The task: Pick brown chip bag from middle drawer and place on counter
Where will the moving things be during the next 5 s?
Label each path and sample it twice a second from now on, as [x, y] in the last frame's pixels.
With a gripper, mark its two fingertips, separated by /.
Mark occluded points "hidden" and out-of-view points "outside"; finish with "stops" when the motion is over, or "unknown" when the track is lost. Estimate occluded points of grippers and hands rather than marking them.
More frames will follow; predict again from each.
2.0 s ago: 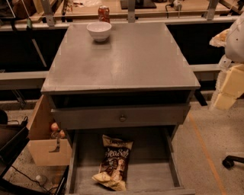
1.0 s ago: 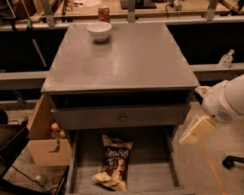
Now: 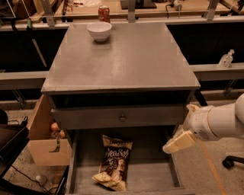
robot gripper: [164, 150]/[188, 106] [160, 154]/[184, 113] [150, 167]/[175, 135] [144, 167]/[168, 145] [140, 165]/[164, 148] [134, 165]/[157, 148] [122, 166]/[146, 149] [112, 165]/[133, 147] [104, 163]/[124, 147] [105, 162]/[120, 149] [106, 160]/[117, 151]

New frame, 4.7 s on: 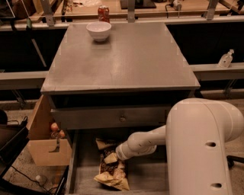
brown chip bag: [112, 165] [112, 165] [112, 166] [119, 167] [127, 168] [136, 168] [148, 165] [154, 150] [155, 146] [156, 120] [156, 95]
robot gripper: [105, 161]/[119, 149] [106, 160]/[116, 151] [108, 158]/[112, 153] [115, 159]/[120, 154] [122, 159]/[127, 155] [133, 160]/[138, 156] [144, 157]/[149, 153] [152, 141]/[156, 138] [152, 137]/[157, 134] [152, 111]/[156, 107] [151, 84]/[155, 81]

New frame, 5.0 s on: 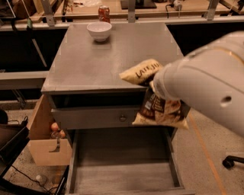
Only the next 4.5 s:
brown chip bag: [156, 95] [155, 59] [157, 26] [152, 17] [152, 15] [155, 20] [149, 27] [141, 20] [136, 14] [137, 16]
robot gripper: [151, 84]/[155, 81] [146, 46]/[151, 43] [149, 13]/[153, 8] [146, 2]/[150, 0] [147, 2]/[151, 0] [151, 8]/[154, 3] [147, 18]/[149, 13] [139, 10]/[141, 6] [136, 4]/[138, 0] [134, 6]/[136, 2]

